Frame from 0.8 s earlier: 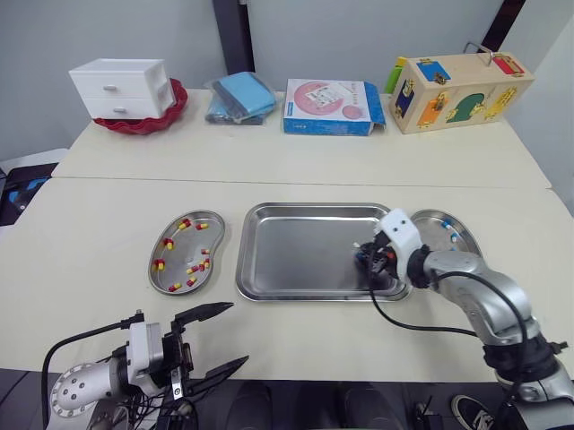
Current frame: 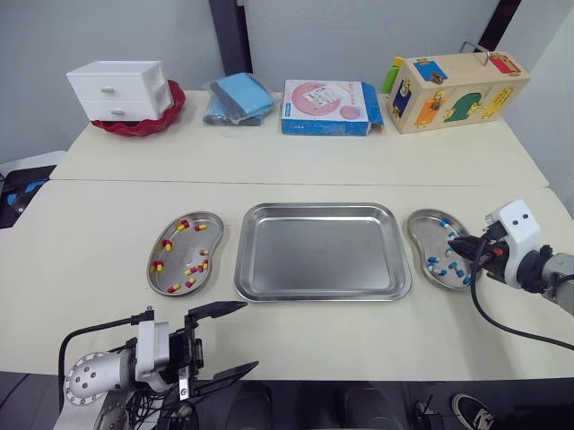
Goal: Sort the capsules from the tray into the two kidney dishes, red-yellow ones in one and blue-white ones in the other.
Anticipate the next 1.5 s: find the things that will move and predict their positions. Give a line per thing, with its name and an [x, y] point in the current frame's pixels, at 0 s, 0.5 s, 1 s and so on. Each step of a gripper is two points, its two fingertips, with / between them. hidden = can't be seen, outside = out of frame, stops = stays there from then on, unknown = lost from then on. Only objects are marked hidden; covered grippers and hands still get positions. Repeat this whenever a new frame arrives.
left gripper: [248, 304]/[259, 362] [231, 299]/[245, 353] [152, 264]/[179, 298] [75, 250]/[104, 278]
right gripper: [450, 240]/[448, 244] [475, 239]/[449, 259] [514, 257]/[499, 289] [531, 265]/[518, 300]

